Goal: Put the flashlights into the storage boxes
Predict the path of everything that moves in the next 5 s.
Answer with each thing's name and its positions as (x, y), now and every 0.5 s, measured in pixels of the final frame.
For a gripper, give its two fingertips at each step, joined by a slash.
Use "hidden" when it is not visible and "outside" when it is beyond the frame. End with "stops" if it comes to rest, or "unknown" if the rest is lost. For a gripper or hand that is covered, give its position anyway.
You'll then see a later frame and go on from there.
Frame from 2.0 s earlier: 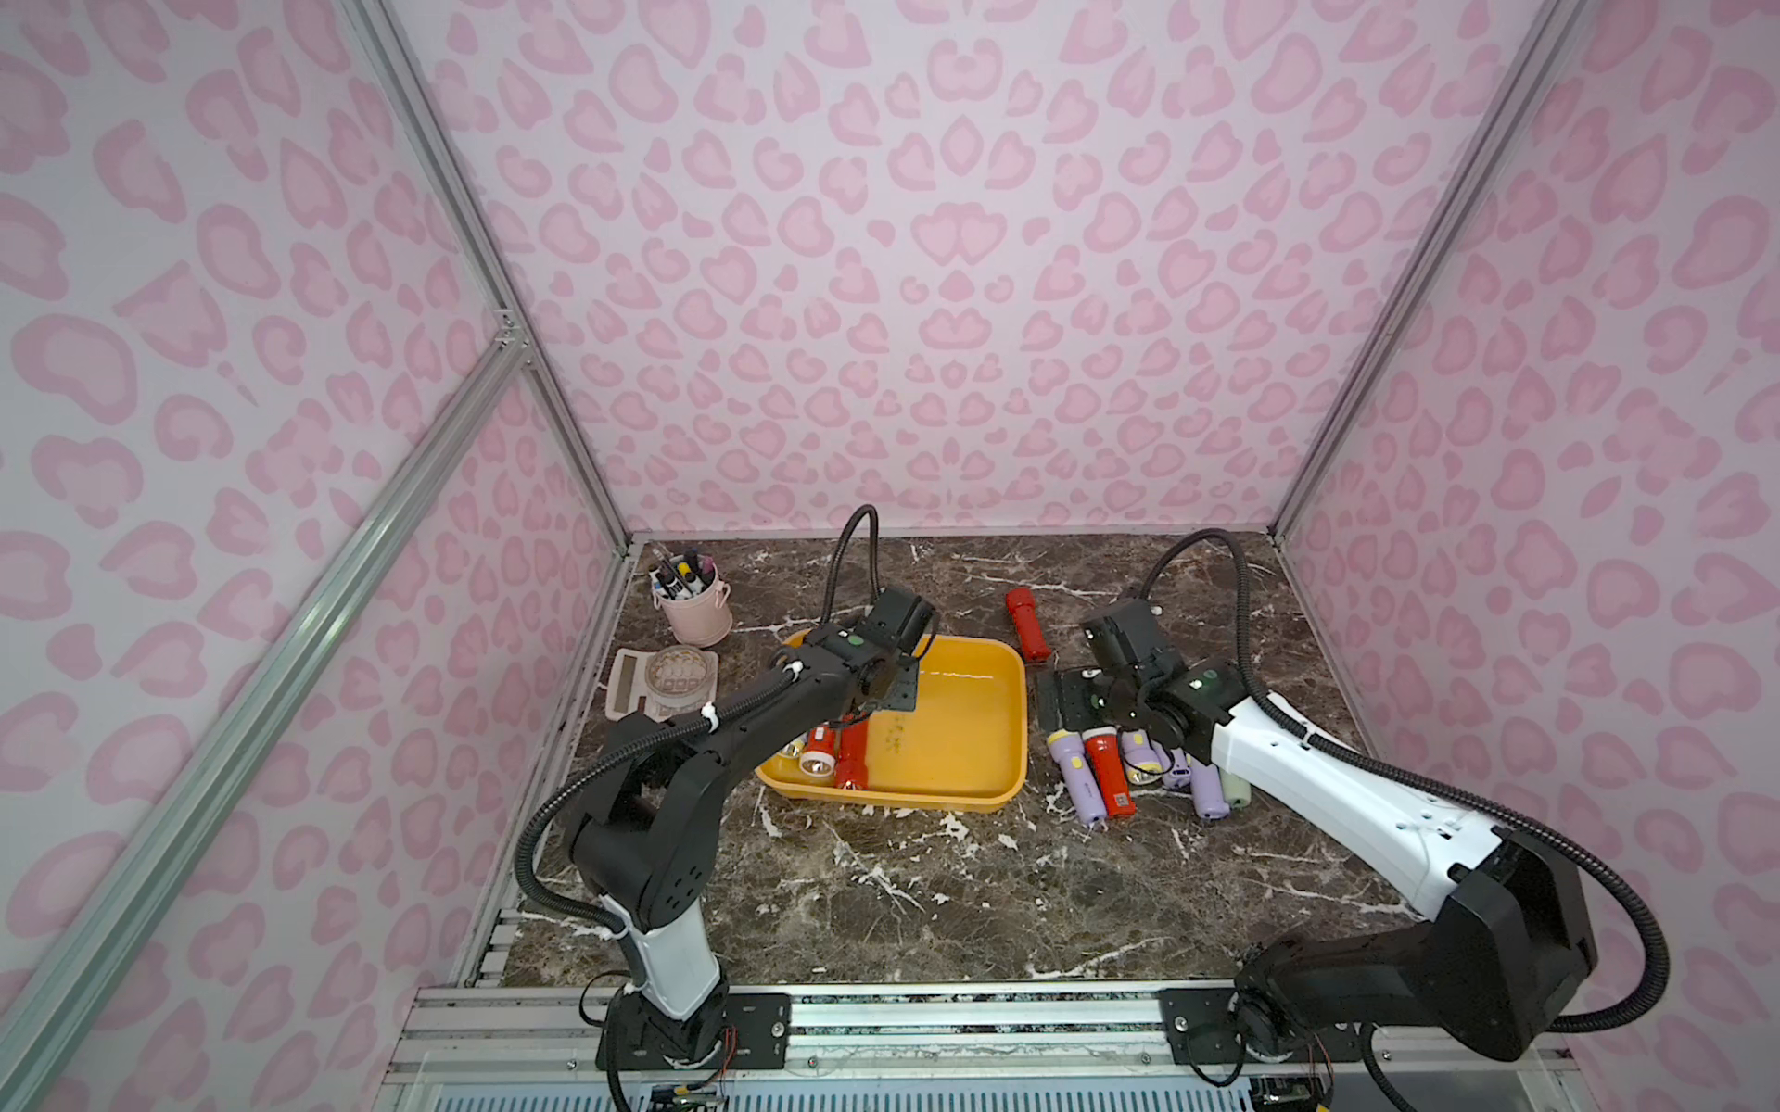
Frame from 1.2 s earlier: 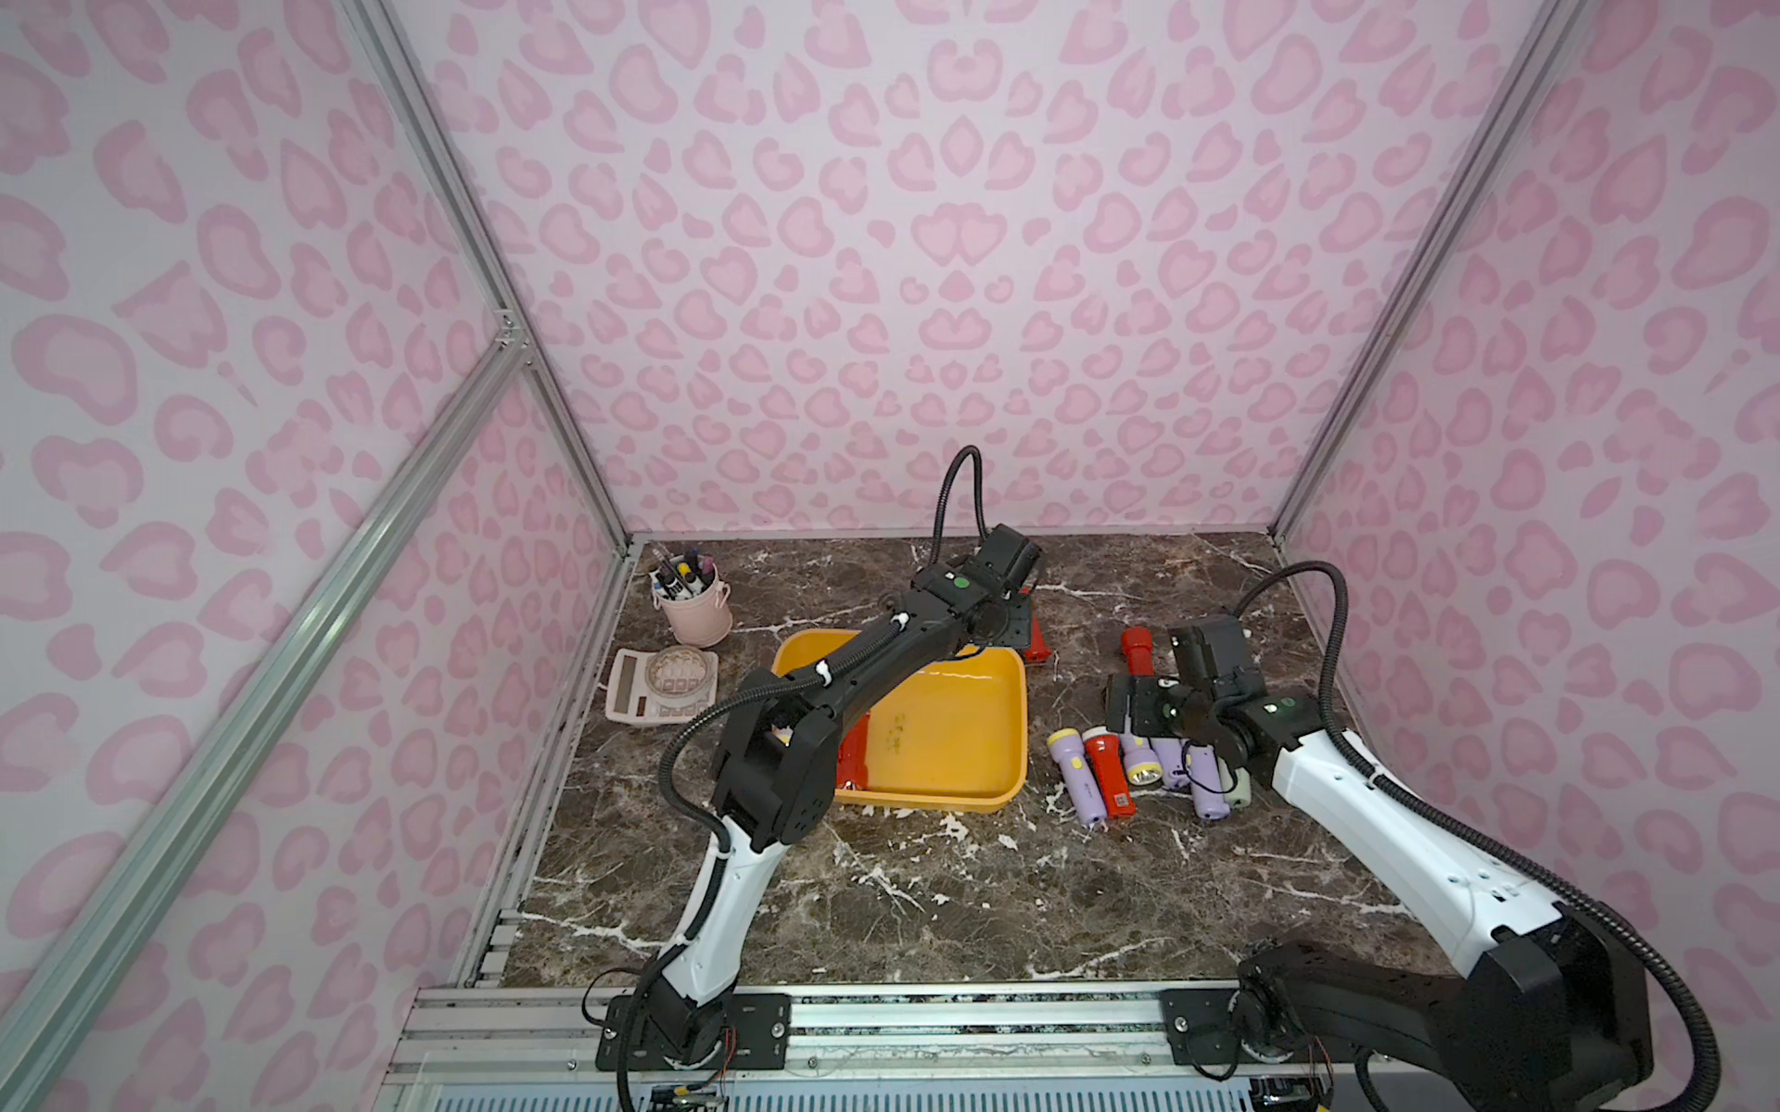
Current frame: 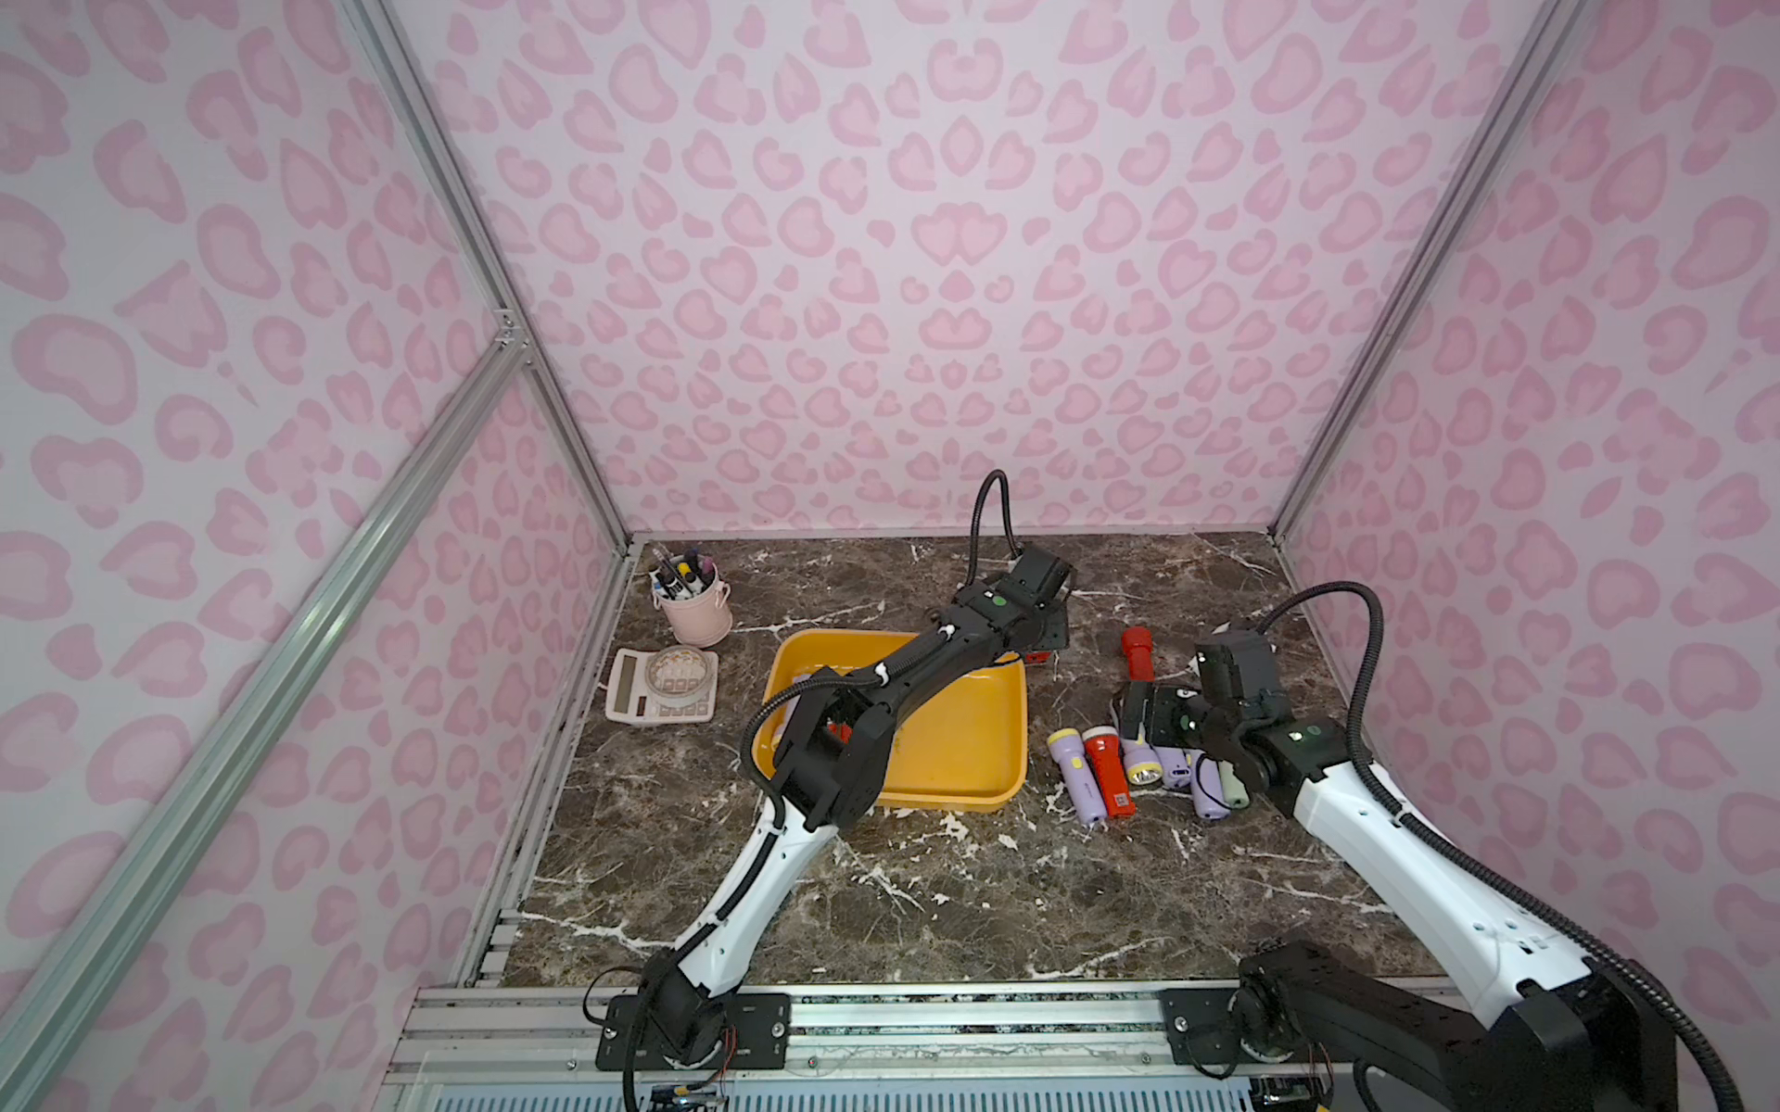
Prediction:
robot's left gripper: (1025, 629)/(1062, 627) (1009, 627)/(1045, 627) (1031, 623)/(1067, 624) (1051, 643)/(1087, 642) (1015, 628)/(1049, 626) (977, 618)/(1019, 619) (870, 680)/(912, 684) (826, 714)/(871, 716) (822, 716)/(867, 717) (776, 706)/(828, 701) (777, 714)/(835, 709)
robot's right gripper: (1116, 700)/(1185, 707) (1116, 702)/(1181, 709) (1113, 709)/(1172, 714) (1120, 716)/(1180, 721) (1111, 707)/(1171, 713) (1071, 677)/(1126, 682) (1017, 657)/(1061, 656) (988, 672)/(1019, 668) (980, 636)/(1018, 629) (1015, 631)/(1058, 626) (1021, 639)/(1053, 635)

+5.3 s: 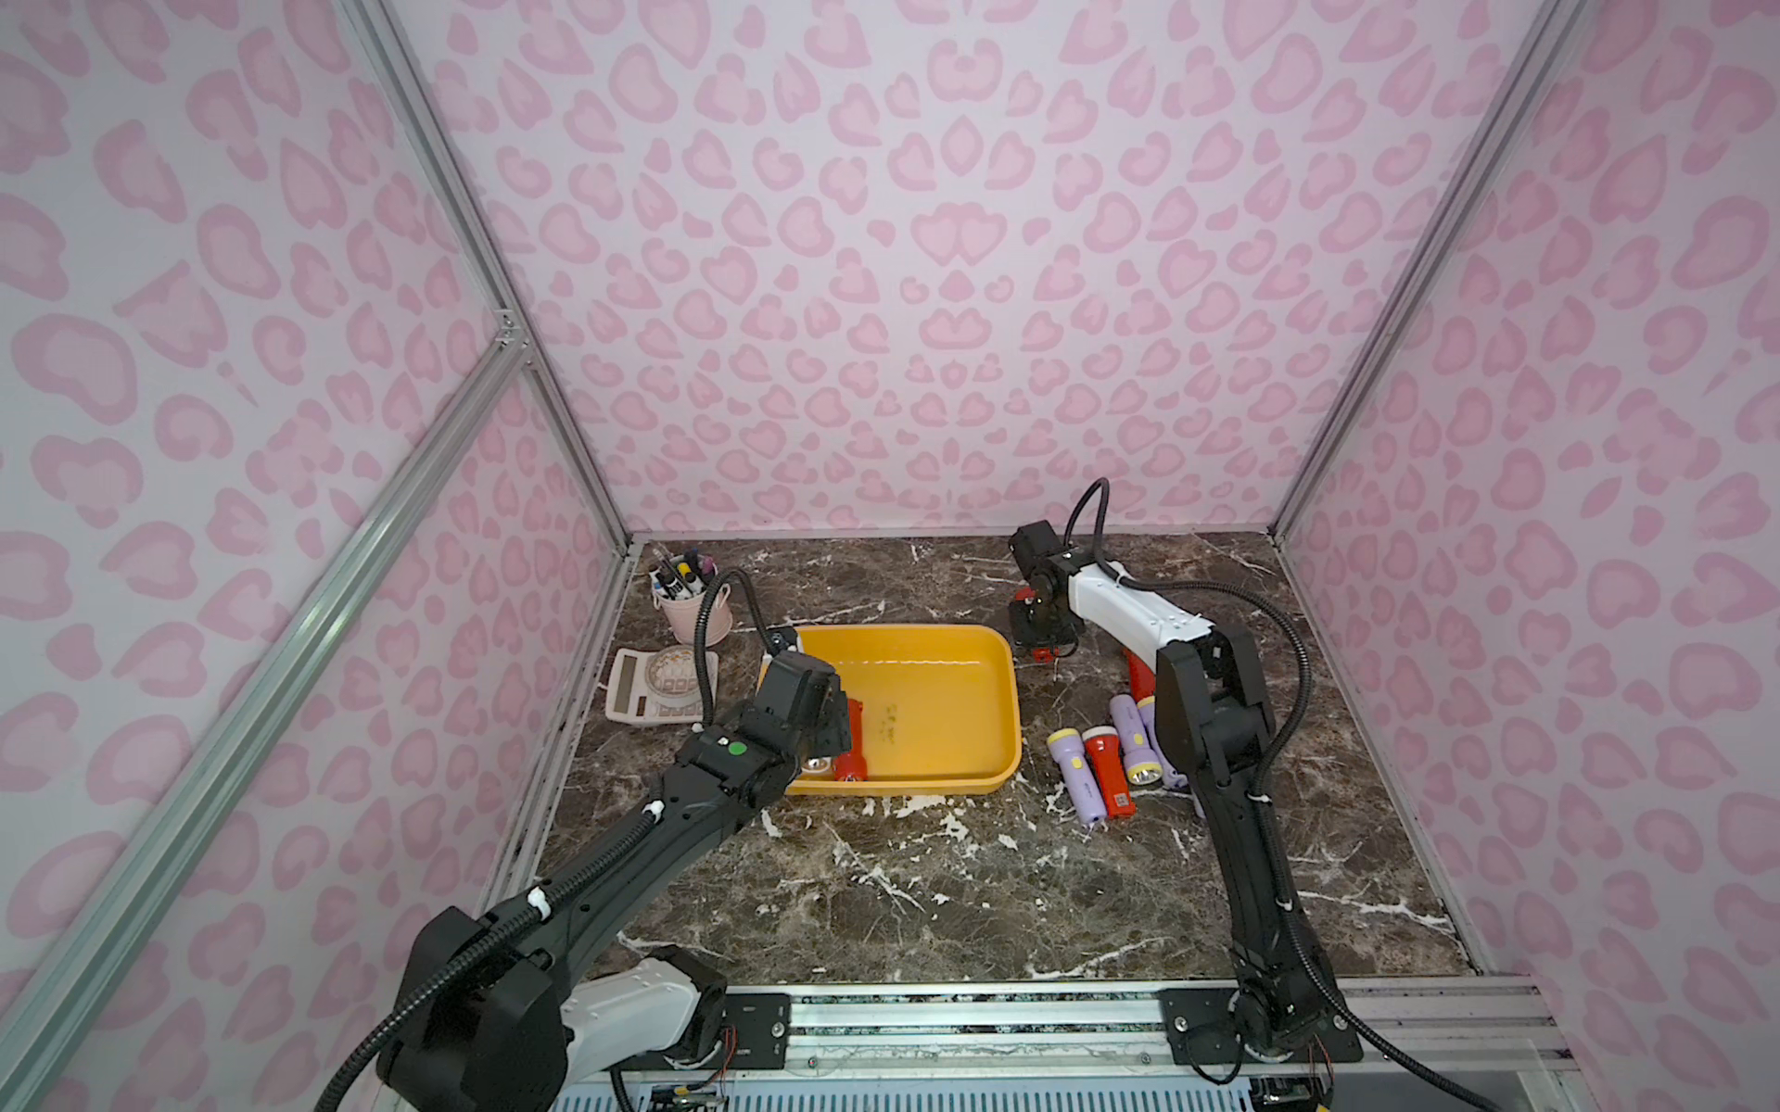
all-red flashlight: (1035, 625) (986, 658) (936, 690) (887, 723) stops
purple flashlight: (1076, 778) (1076, 778) (1076, 778) (1076, 778) (1076, 778) (1076, 778) (1076, 778) (1076, 778) (1076, 778) (1073, 771) (1051, 734)
robot's left gripper: (779, 713)/(837, 707) (781, 707)/(840, 700) (763, 726)/(823, 715) (751, 753)/(811, 741) (766, 763)/(824, 755) (797, 777)/(852, 775) (871, 789)/(920, 800) (941, 787)/(990, 804) (954, 783)/(1005, 801) (940, 780)/(991, 799) (918, 771)/(971, 792)
robot's right gripper: (1026, 640)/(1047, 637) (1024, 619)/(1047, 615) (936, 674)/(961, 667) (882, 735)/(905, 729) (869, 738)/(895, 735) (873, 714)/(919, 708) (1027, 748)/(1074, 743) (1070, 775)/(1115, 773) (1061, 780)/(1100, 777) (1061, 782)/(1087, 781) (1039, 739)/(1064, 736)

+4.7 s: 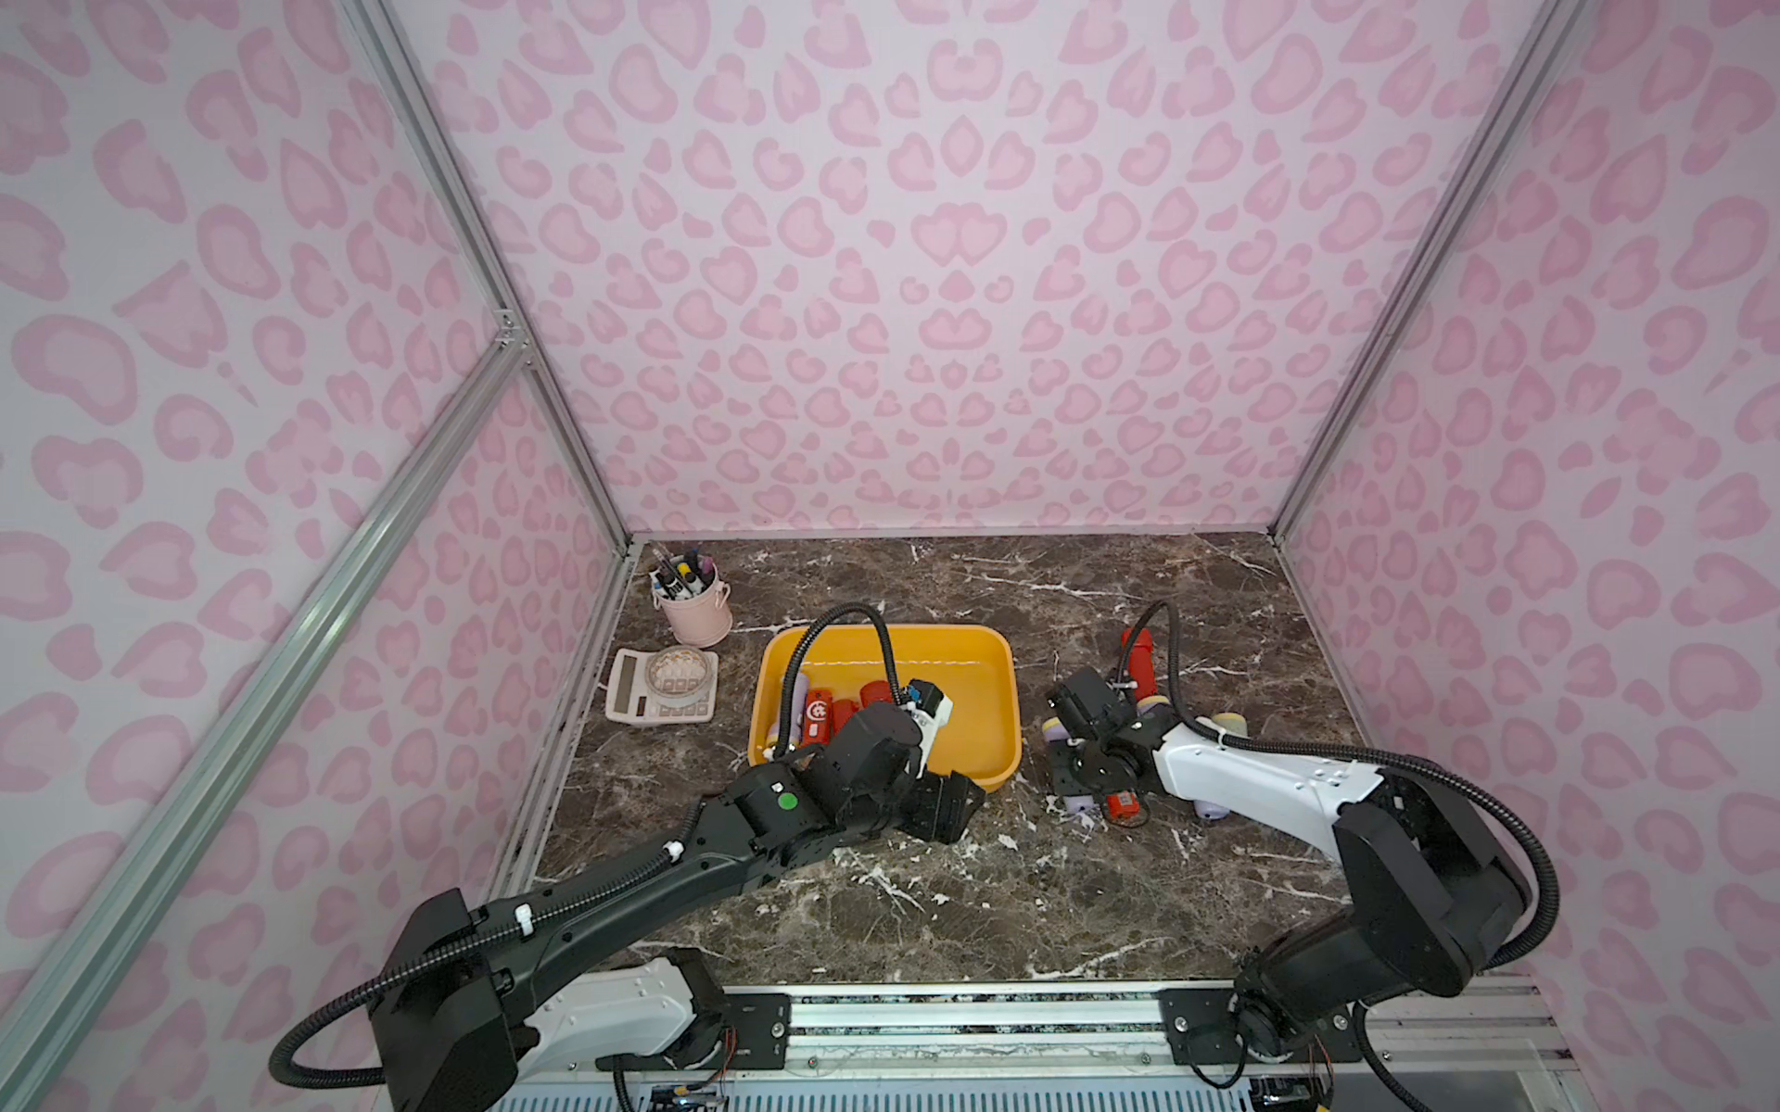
purple flashlight: (1071, 767) (1026, 722) (962, 707) (921, 716) stops
red flashlight with white head: (1115, 776) (1112, 773) (1112, 773) (1112, 773) (1111, 773) (1110, 773) (1110, 773) (1109, 773) (1105, 772) (1091, 762) (1064, 746)
robot's left gripper: (931, 778)/(983, 797) (900, 771)/(954, 792) (844, 782)/(911, 808) (830, 790)/(900, 816) (837, 795)/(906, 821) (872, 796)/(938, 824) (949, 783)/(1012, 815) (966, 780)/(1030, 813) (964, 776)/(1028, 810) (955, 772)/(1019, 807) (926, 776)/(990, 813)
robot's right gripper: (1055, 773)/(1079, 771) (1020, 722)/(1045, 718) (940, 720)/(964, 714) (906, 726)/(929, 720) (900, 727)/(940, 719) (973, 707)/(1019, 700) (1087, 763)/(1130, 763) (1091, 781)/(1133, 782) (1087, 784)/(1122, 785) (1078, 769)/(1106, 769) (1047, 734)/(1072, 733)

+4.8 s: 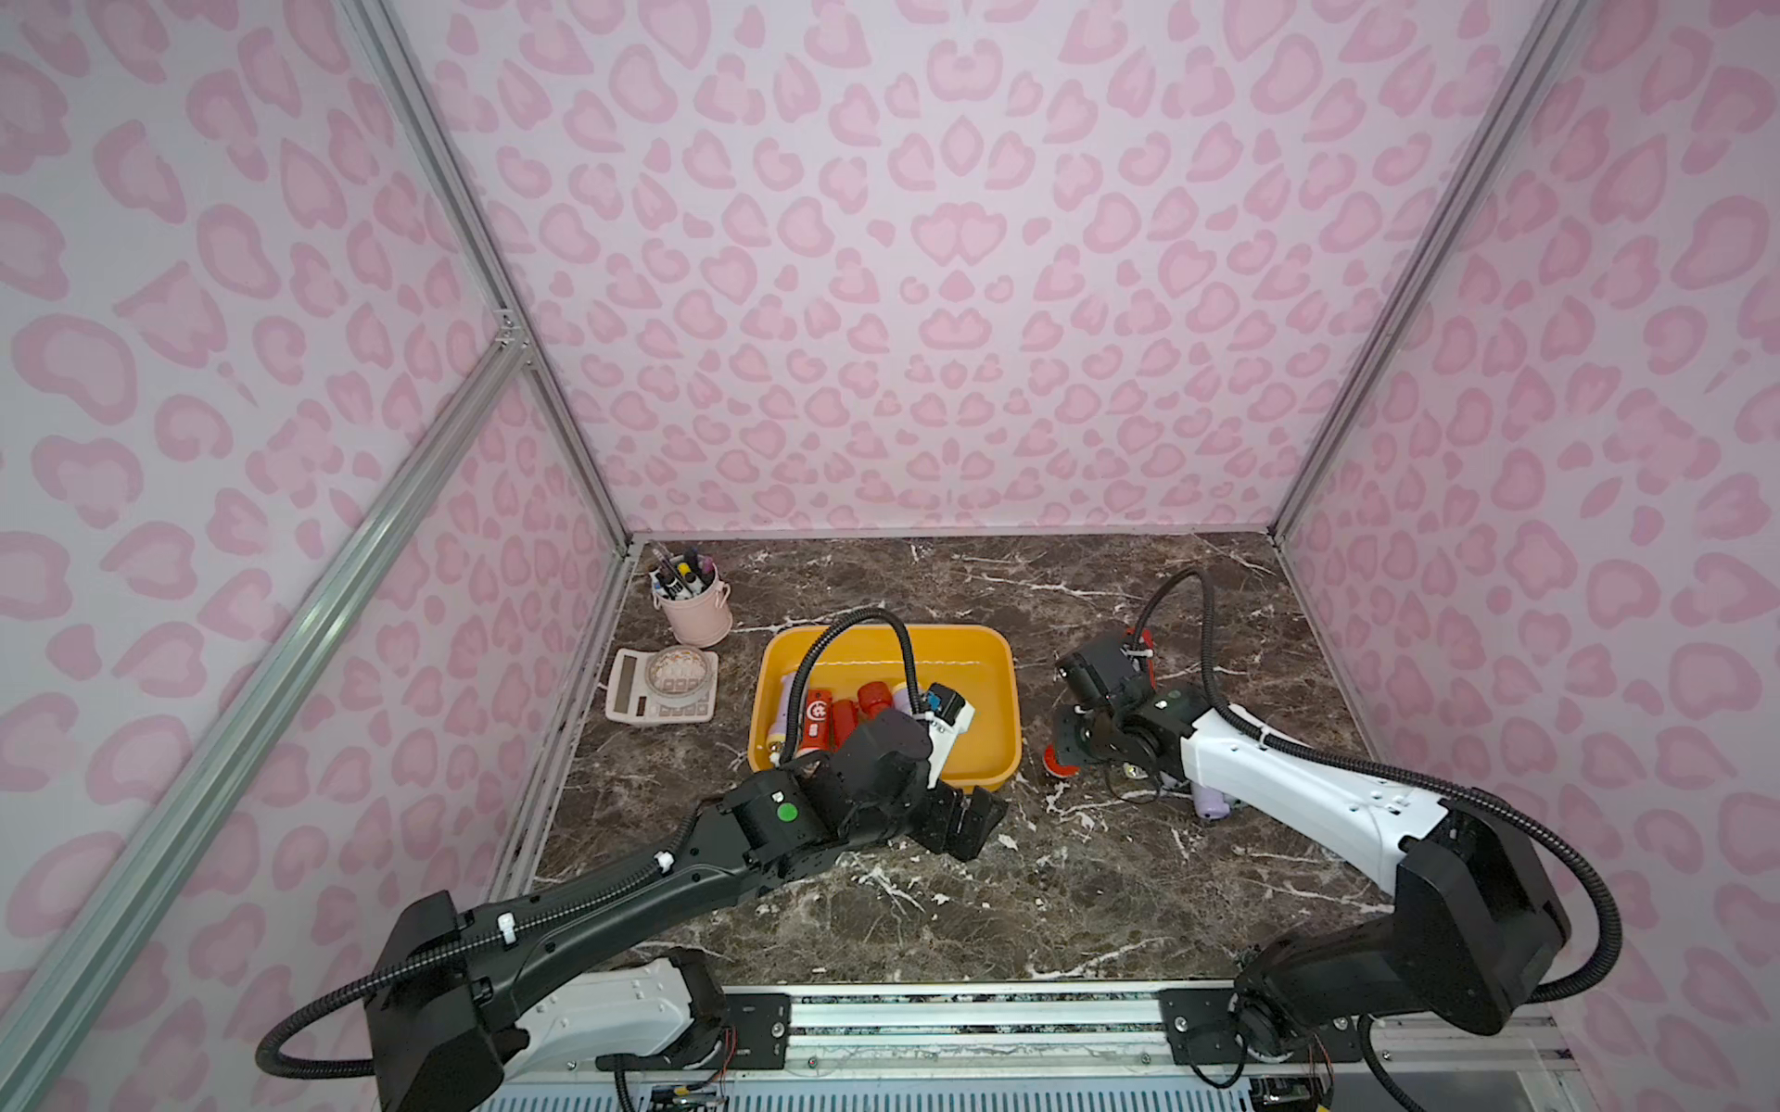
red flashlight with white head: (1068, 745) (1057, 748) hidden hidden (946, 721) stops
robot's left gripper: (941, 772)/(1005, 809) (908, 780)/(973, 816) (890, 776)/(957, 810) (866, 783)/(934, 815) (863, 782)/(932, 814) (865, 768)/(935, 799) stops
robot's right gripper: (1056, 736)/(1083, 735) (1042, 742)/(1067, 740) (1005, 699)/(1031, 695) (958, 714)/(982, 706) (926, 722)/(952, 714) (920, 713)/(955, 704) (935, 703)/(972, 693) (948, 706)/(972, 699) (939, 702)/(960, 695) (928, 691)/(951, 686) (929, 703)/(966, 696)

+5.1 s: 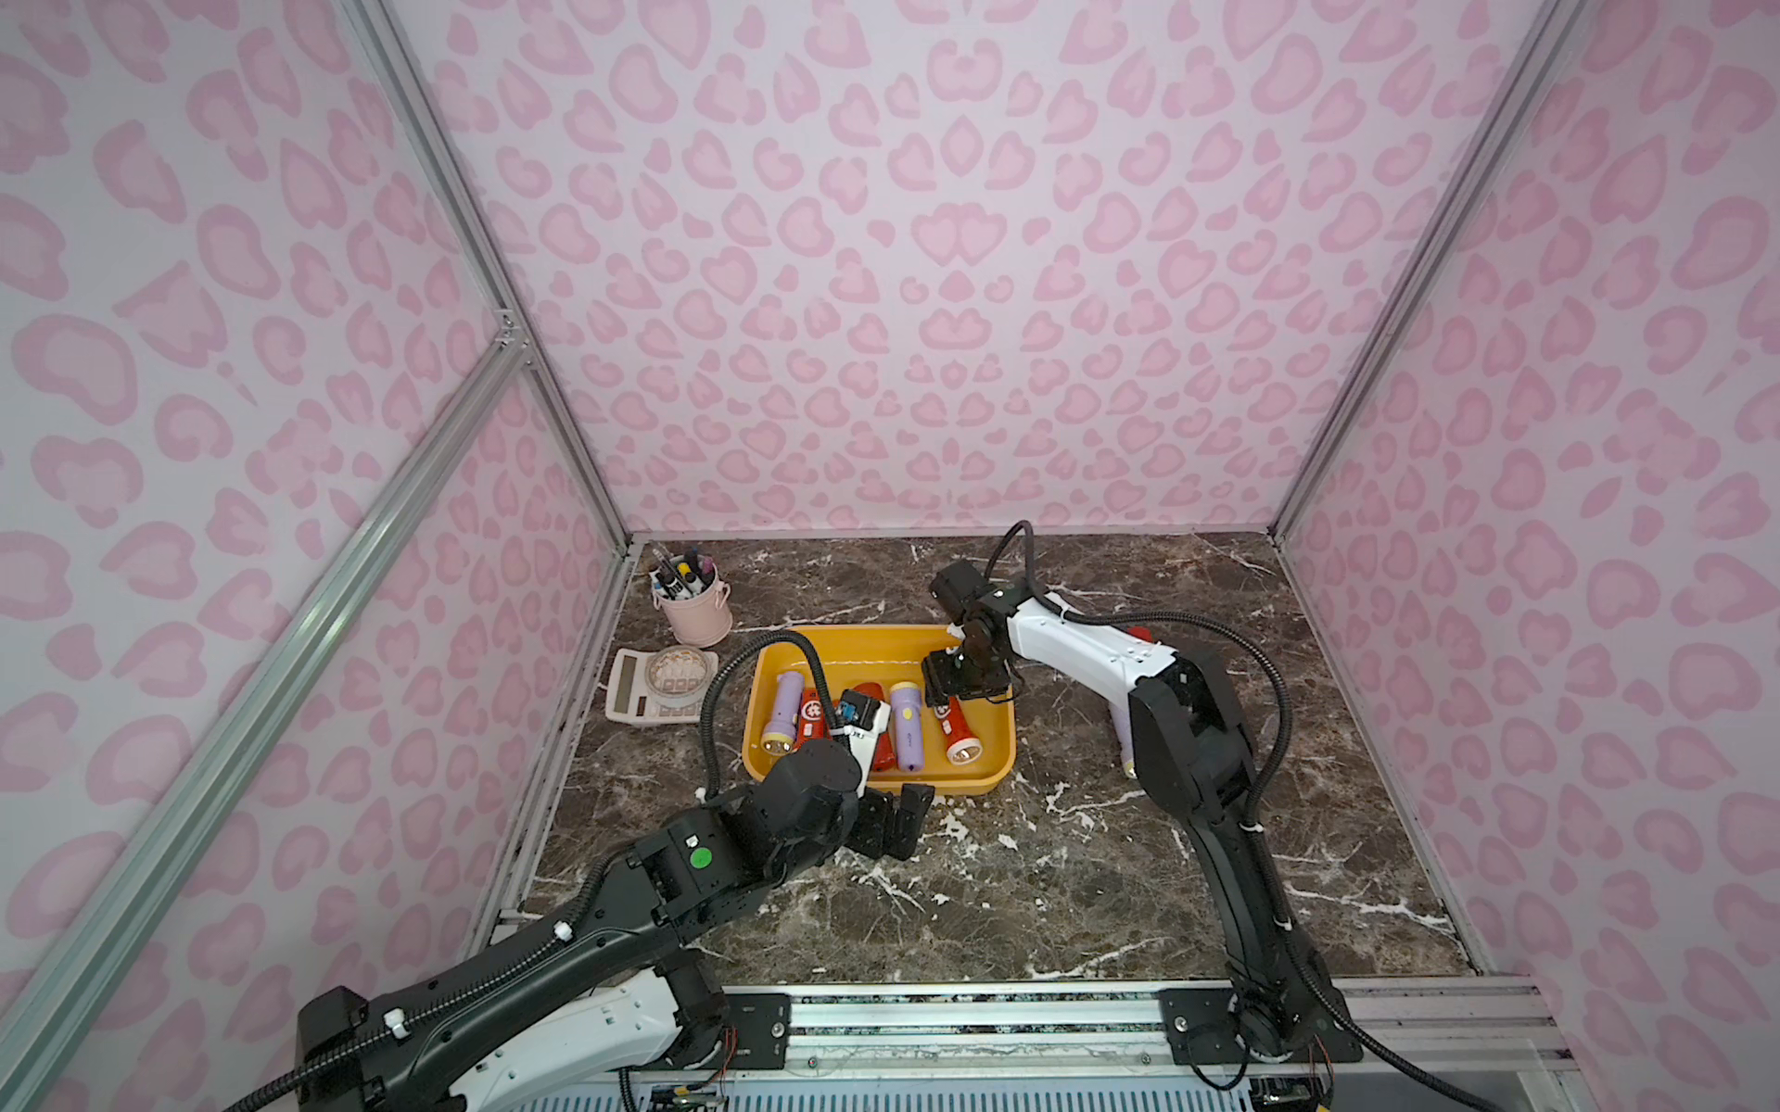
purple flashlight: (1135, 737) (1135, 737) (1135, 737) (1135, 737) (1135, 737) (1135, 737) (1135, 737) (1128, 734) (1093, 703) (1005, 685) (980, 707)
robot's left gripper: (862, 764)/(932, 791) (858, 761)/(928, 788) (850, 763)/(921, 788) (848, 766)/(918, 791) (904, 764)/(973, 795) (981, 753)/(1048, 787) (987, 757)/(1053, 790) (971, 759)/(1038, 793) (940, 762)/(1008, 797) (873, 777)/(942, 810) (840, 791)/(910, 820)
robot's right gripper: (929, 702)/(965, 696) (940, 717)/(977, 712) (920, 735)/(955, 728) (928, 711)/(969, 702) (1059, 703)/(1102, 701) (1101, 711)/(1141, 713) (1103, 718)/(1142, 720) (1105, 729)/(1130, 731) (1075, 692)/(1100, 692) (983, 669)/(1007, 667) (959, 697)/(983, 694)

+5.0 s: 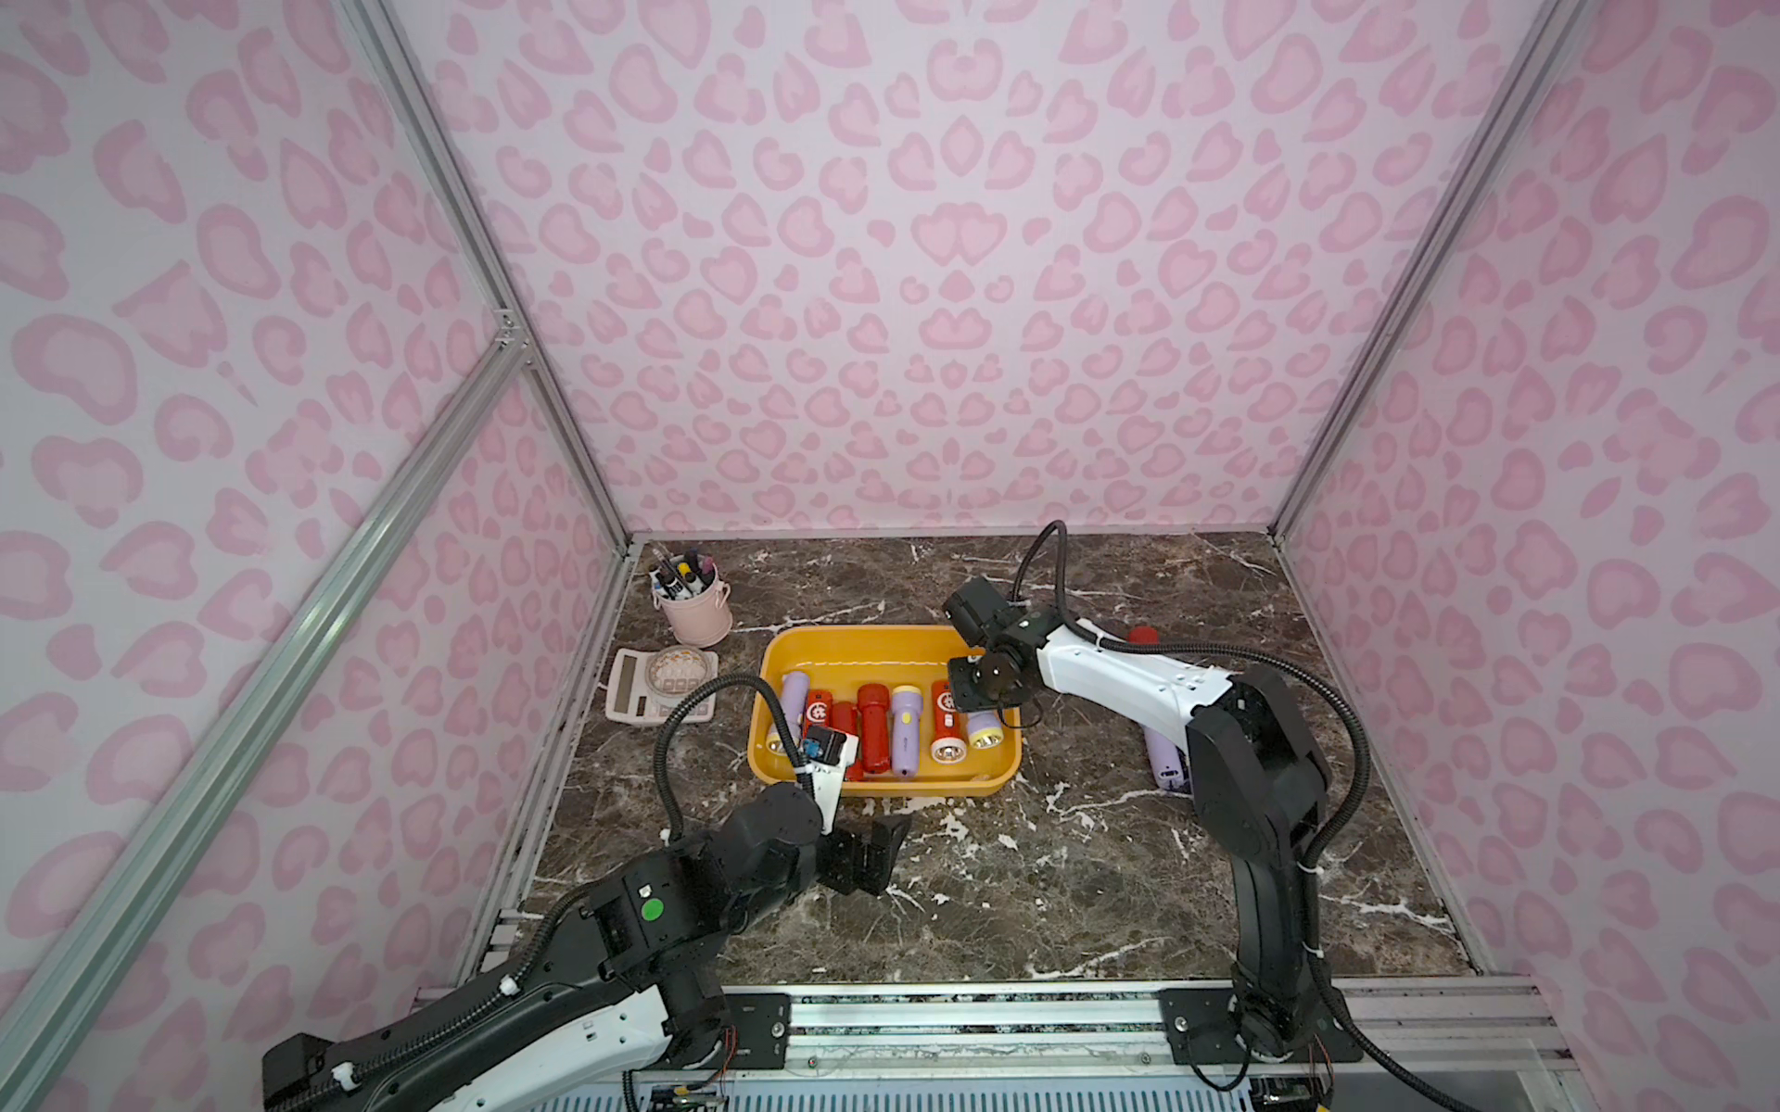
purple flashlight: (1163, 742) (1163, 742) (1163, 742) (1161, 743) (1153, 745) (1139, 740) (1093, 713) (1046, 687) (1007, 704) (967, 721) (962, 730)
robot's left gripper: (840, 791)/(909, 820) (840, 793)/(910, 822) (846, 790)/(917, 819) (875, 778)/(945, 807) (912, 765)/(983, 793) (926, 759)/(996, 790) (911, 761)/(982, 792) (868, 772)/(939, 801) (825, 790)/(895, 815) stops
robot's right gripper: (959, 698)/(983, 695) (955, 708)/(985, 705) (971, 671)/(1008, 668) (1103, 725)/(1142, 726) (1138, 741)/(1177, 745) (1131, 747)/(1159, 750) (1122, 726)/(1147, 728) (1030, 689)/(1055, 686) (956, 705)/(980, 700) (947, 723)/(972, 718) (946, 704)/(985, 696)

